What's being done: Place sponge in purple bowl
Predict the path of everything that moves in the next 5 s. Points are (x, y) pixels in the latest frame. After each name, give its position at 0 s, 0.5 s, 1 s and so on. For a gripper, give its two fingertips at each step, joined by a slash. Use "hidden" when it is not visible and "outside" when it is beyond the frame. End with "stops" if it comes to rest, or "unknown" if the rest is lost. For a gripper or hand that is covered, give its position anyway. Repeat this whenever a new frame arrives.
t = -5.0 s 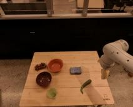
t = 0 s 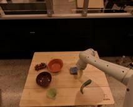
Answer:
blue sponge: (75, 71) (75, 70) (74, 69) (74, 69) (73, 68) (72, 67) (72, 67) (71, 66) (71, 65) (70, 64) (69, 64)
robot's right gripper: (78, 76)/(76, 65) (77, 76)/(75, 65) (76, 76)/(75, 65) (76, 74)/(75, 68) (76, 71)/(76, 70) (76, 71)/(76, 70) (75, 70)/(75, 69) (72, 69)/(72, 68) (71, 67)/(71, 66) (70, 65)/(70, 64) (69, 63)/(69, 62)

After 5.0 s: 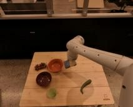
blue sponge: (69, 64) (67, 65) (65, 65) (62, 66) (60, 67) (57, 68) (55, 69) (52, 70) (50, 70) (47, 71) (45, 72)
robot's right gripper: (69, 63)/(69, 62) (68, 61)/(68, 60) (67, 60)/(66, 59) (64, 60)/(64, 60) (62, 61)/(61, 61) (57, 63)/(57, 62) (54, 64)/(54, 63) (52, 65)/(51, 65) (48, 67)/(47, 66) (46, 69)/(46, 68) (46, 70)/(45, 69)

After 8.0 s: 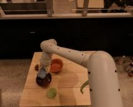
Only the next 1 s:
blue sponge: (42, 73) (42, 75) (42, 77)
robot's right gripper: (43, 72)/(42, 71) (45, 74)/(39, 72) (48, 78)/(35, 73)

